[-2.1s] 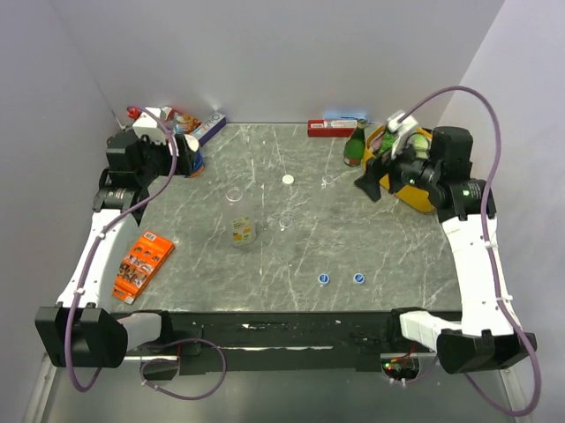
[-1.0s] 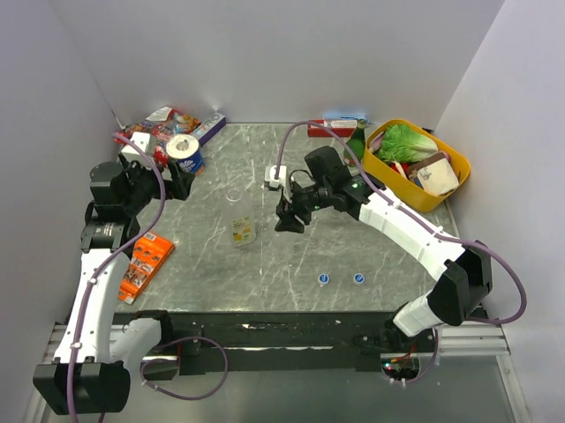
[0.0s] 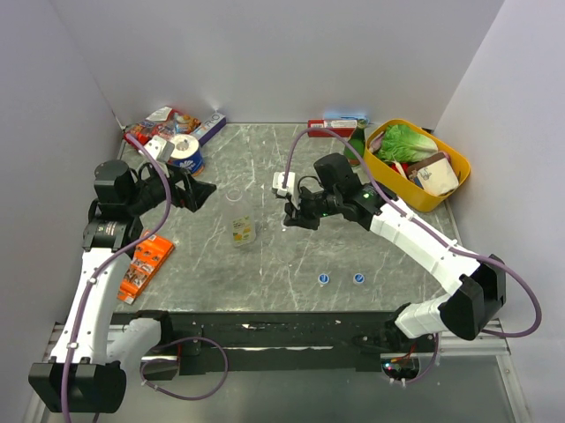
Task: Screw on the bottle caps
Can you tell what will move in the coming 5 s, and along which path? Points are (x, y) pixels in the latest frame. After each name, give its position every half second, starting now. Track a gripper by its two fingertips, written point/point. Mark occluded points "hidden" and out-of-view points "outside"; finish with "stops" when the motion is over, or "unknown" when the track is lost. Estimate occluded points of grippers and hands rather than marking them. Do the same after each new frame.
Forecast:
clear plastic bottle: (285, 243) (285, 243) (285, 243) (285, 243) (306, 209) (295, 210) (293, 211) (289, 215) (282, 227) (276, 234) (276, 235)
robot's left gripper: (192, 172)/(215, 186) (193, 171)/(216, 185) (193, 171)/(216, 185) (200, 171)/(221, 186) (270, 197)/(278, 228) (306, 203)/(311, 235) (305, 207)/(310, 233) (299, 215)/(304, 232) (289, 222)/(293, 239) (282, 228)/(286, 246) (281, 229)/(285, 246)
robot's right gripper: (285, 223)/(285, 222) (285, 227)/(287, 214) (282, 231)/(285, 212) (284, 229)/(285, 219) (314, 195)/(316, 183) (308, 193)/(309, 181) (304, 195)/(305, 183) (326, 189)/(335, 163) (358, 276)/(354, 261) (364, 286)/(354, 273) (363, 283)/(353, 273)

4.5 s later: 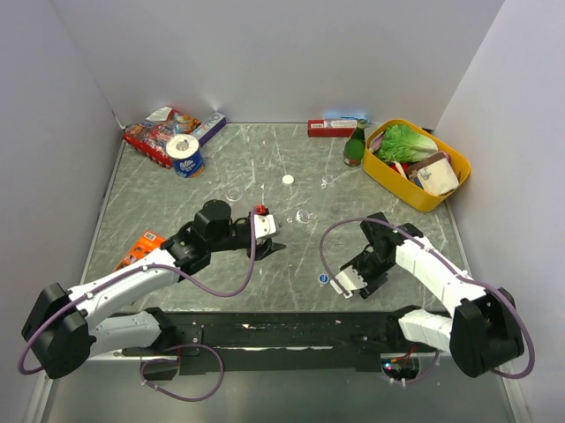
clear plastic bottle: (276, 234) (276, 235) (277, 235) (277, 239) (276, 245) (274, 247) (273, 246) (272, 245) (273, 243) (275, 240) (279, 230)
blue and white bottle cap: hidden hidden hidden hidden hidden (304, 237) (300, 232) (294, 223) (290, 218) (287, 215) (286, 203)
robot's left gripper: (282, 228)/(286, 246) (281, 229)/(285, 246) (281, 230)/(285, 247) (281, 230)/(285, 247) (278, 240)/(279, 258) (279, 237)/(280, 255) (277, 240)/(279, 258) (276, 238)/(281, 255) (278, 240)/(285, 254) (278, 237)/(287, 250) (283, 229)/(292, 241)
robot's right gripper: (364, 286)/(354, 273) (363, 283)/(353, 272) (363, 285)/(355, 277) (361, 278)/(356, 270) (340, 245)/(337, 235) (314, 245)/(310, 236) (307, 242)/(303, 233) (298, 235)/(294, 225) (294, 227)/(294, 218) (289, 216)/(291, 209) (287, 201)/(292, 194)

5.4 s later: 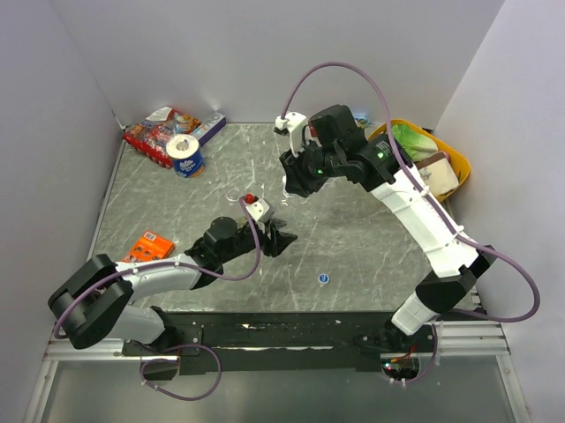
clear plastic bottle: (282, 219) (281, 218) (277, 213) (272, 223) (269, 240) (267, 248) (267, 249) (267, 248) (267, 247) (268, 245) (270, 241)
blue and white bottle cap: (287, 189) (286, 188) (280, 184) (282, 197) (291, 225) (296, 238) (295, 241) hidden hidden hidden hidden
robot's left gripper: (287, 224)/(296, 235) (287, 224)/(297, 235) (286, 221)/(294, 233) (277, 222)/(286, 235) (276, 237)/(280, 254) (275, 242)/(277, 259) (275, 241)/(277, 258) (275, 240)/(277, 258) (275, 240)/(277, 257) (275, 242)/(279, 258) (271, 236)/(277, 251)
robot's right gripper: (287, 190)/(293, 184) (287, 190)/(293, 184) (285, 187)/(291, 180) (295, 198)/(306, 176) (312, 232)/(299, 201) (308, 244)/(291, 226) (305, 246)/(288, 232) (302, 247)/(289, 237) (301, 244)/(292, 238) (299, 236)/(292, 227) (287, 228)/(284, 219)

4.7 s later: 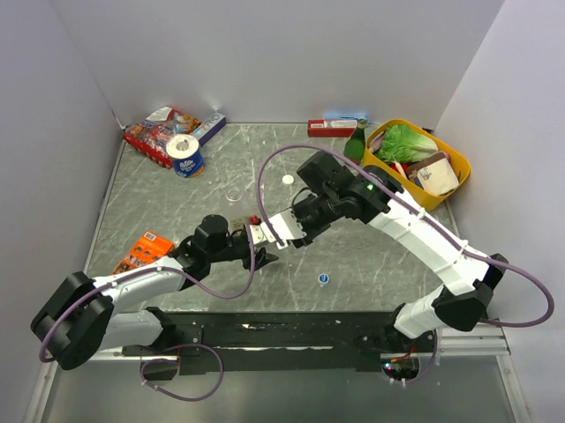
clear plastic bottle: (269, 244) (270, 239) (271, 233) (277, 218) (280, 215) (294, 210) (330, 207) (374, 201) (375, 200) stops
blue and white bottle cap: hidden hidden (292, 211) (291, 194) hidden hidden hidden hidden hidden hidden hidden
robot's left gripper: (274, 240)/(279, 256) (269, 235)/(276, 250) (271, 231)/(277, 246) (277, 217)/(285, 232) (280, 216)/(287, 231) (282, 219)/(289, 234) (274, 213)/(288, 238) (269, 179)/(285, 203) (270, 185)/(286, 209) stops
robot's right gripper: (296, 234)/(291, 224) (281, 230)/(279, 224) (294, 208)/(297, 185) (286, 215)/(295, 195) (276, 202)/(284, 187) (280, 195)/(284, 188) (326, 193)/(331, 185) (365, 190)/(372, 186) (364, 183)/(371, 179) (363, 185)/(377, 176) (362, 179)/(378, 170)

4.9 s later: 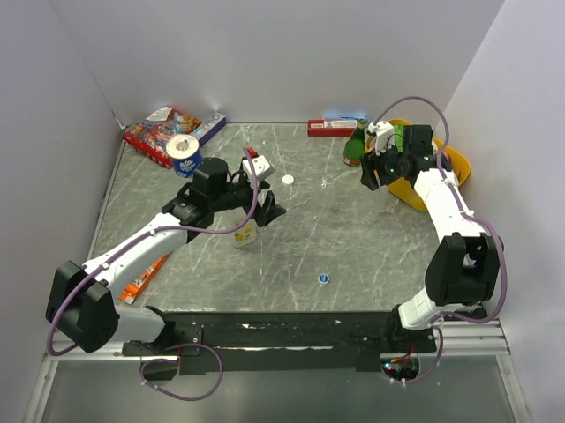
clear plastic bottle: (326, 199) (326, 199) (326, 199) (326, 199) (320, 198) (307, 197) (303, 200) (301, 200) (295, 198) (277, 189) (263, 182)
robot's left gripper: (270, 187)/(286, 211) (270, 187)/(286, 211) (268, 185)/(284, 209) (266, 183)/(282, 206) (279, 185)/(292, 211) (297, 189)/(308, 217) (306, 195)/(314, 223) (310, 201)/(315, 221) (302, 206)/(307, 224) (277, 193)/(285, 209) (270, 190)/(278, 206)
robot's right gripper: (362, 181)/(378, 172) (352, 170)/(369, 156) (316, 180)/(330, 162) (321, 180)/(326, 174) (320, 175)/(323, 167) (317, 178)/(319, 169) (315, 178)/(316, 169) (313, 178)/(316, 165) (344, 198)/(351, 174) (340, 275)/(327, 257) (328, 281)/(314, 271)

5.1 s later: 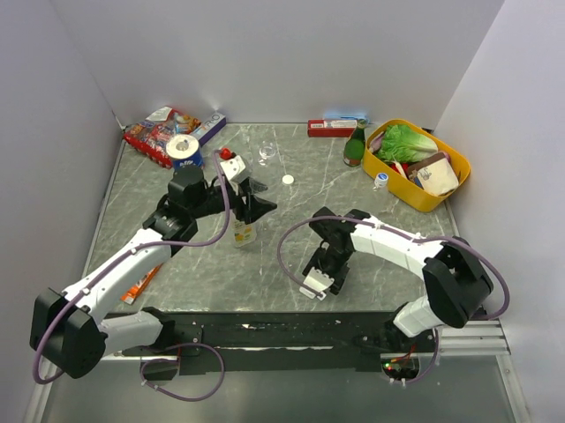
clear plastic bottle: (262, 181) (261, 182) (261, 183) (262, 185) (287, 203) (288, 243) (283, 254) stops
blue and white bottle cap: hidden hidden hidden hidden hidden (335, 235) (322, 243) (316, 250) (313, 252) (310, 252) (308, 250)
robot's left gripper: (268, 190)/(277, 205) (267, 193)/(276, 208) (268, 194)/(276, 209) (268, 195)/(276, 210) (294, 207)/(299, 225) (297, 246)/(297, 265) (295, 246)/(295, 266) (295, 246)/(295, 265) (292, 249)/(292, 268) stops
robot's right gripper: (329, 282)/(314, 273) (329, 283)/(317, 276) (328, 283)/(318, 277) (328, 284)/(320, 279) (342, 250)/(337, 242) (347, 248)/(342, 238) (325, 244)/(318, 236) (323, 254)/(315, 247) (325, 264)/(318, 257) (320, 255)/(313, 247) (319, 254)/(312, 247)

